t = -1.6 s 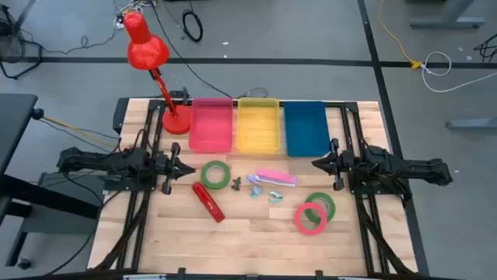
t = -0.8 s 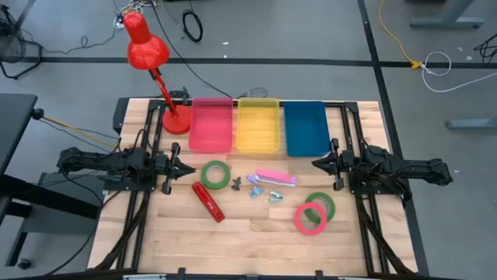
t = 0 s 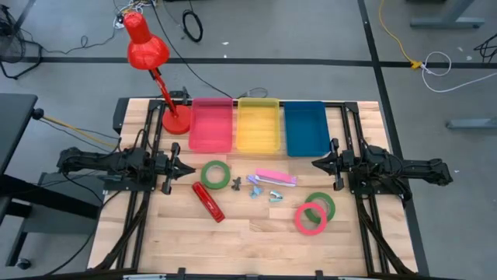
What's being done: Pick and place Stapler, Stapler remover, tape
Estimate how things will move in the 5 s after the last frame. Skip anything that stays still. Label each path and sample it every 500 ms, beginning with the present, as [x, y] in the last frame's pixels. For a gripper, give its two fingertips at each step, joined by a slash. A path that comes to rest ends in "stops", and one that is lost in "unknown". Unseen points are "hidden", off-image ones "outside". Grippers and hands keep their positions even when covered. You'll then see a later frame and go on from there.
robot's right gripper: [312, 164]/[312, 163] [312, 164]/[312, 163] [312, 164]/[312, 163] [312, 164]/[312, 163] [312, 164]/[312, 163] [312, 164]/[312, 163] [313, 164]/[313, 163] [314, 163]/[313, 162] [320, 150]/[320, 149] [334, 138]/[334, 137] [347, 124]/[347, 123]

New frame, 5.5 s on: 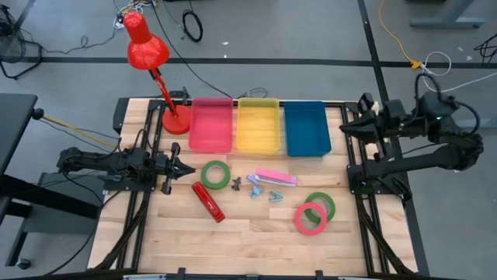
robot's right gripper: [339, 129]/[339, 128] [325, 140]/[324, 139] [315, 151]/[315, 150] [311, 174]/[311, 173] [316, 196]/[316, 196] [314, 208]/[314, 207] [312, 209]/[312, 209] [310, 208]/[309, 205] [309, 210]/[307, 199] stops

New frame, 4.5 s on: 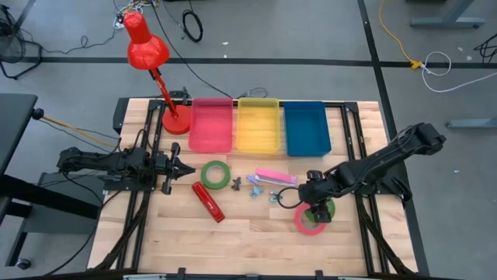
pink tape roll: [311, 219] [310, 219] [310, 219] [310, 219] [311, 218] [313, 217] [313, 211] [310, 196] [307, 169] [307, 137] [306, 116]
robot's right gripper: [309, 211]/[307, 197] [308, 213]/[306, 199] [308, 213]/[307, 199] [309, 211]/[308, 200] [310, 208]/[309, 204] [310, 208]/[310, 205] [311, 200]/[311, 196] [307, 186]/[307, 182] [305, 159]/[306, 156] [312, 129]/[313, 127] [311, 107]/[313, 105]

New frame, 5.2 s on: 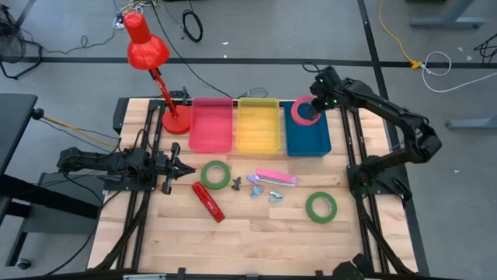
pink tape roll: [306, 110] [301, 110] [302, 114] [303, 117] [304, 119] stops
robot's right gripper: [312, 105]/[314, 104] [307, 107]/[309, 106] [308, 109]/[310, 108] [310, 113]/[312, 112] [309, 113]/[313, 111] [308, 114]/[314, 110] [308, 113]/[314, 109] [306, 128]/[310, 123] [300, 144]/[303, 137] [299, 155]/[301, 147] [305, 171]/[306, 162]

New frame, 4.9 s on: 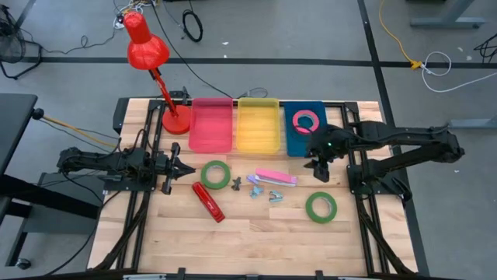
robot's right gripper: [304, 167]/[305, 159] [310, 182]/[310, 173] [320, 195]/[319, 185] [324, 200]/[323, 191] [328, 204]/[327, 195] [320, 197]/[320, 187] [316, 199]/[315, 186] [317, 203]/[314, 190] [317, 204]/[315, 191] [319, 202]/[318, 190] [321, 203]/[322, 192]

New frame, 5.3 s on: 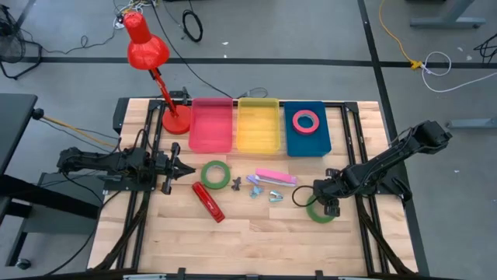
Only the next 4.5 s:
green tape roll: [322, 208] [325, 209] [319, 208] [309, 193] [307, 168] [307, 148] [307, 139] [307, 131] [306, 132] [305, 135]
robot's right gripper: [324, 202]/[324, 193] [324, 200]/[324, 195] [319, 198]/[319, 195] [308, 185]/[308, 181] [305, 157]/[306, 153] [309, 134]/[310, 130] [314, 112]/[316, 108] [312, 115]/[313, 112] [306, 124]/[308, 121] [305, 129]/[307, 125]

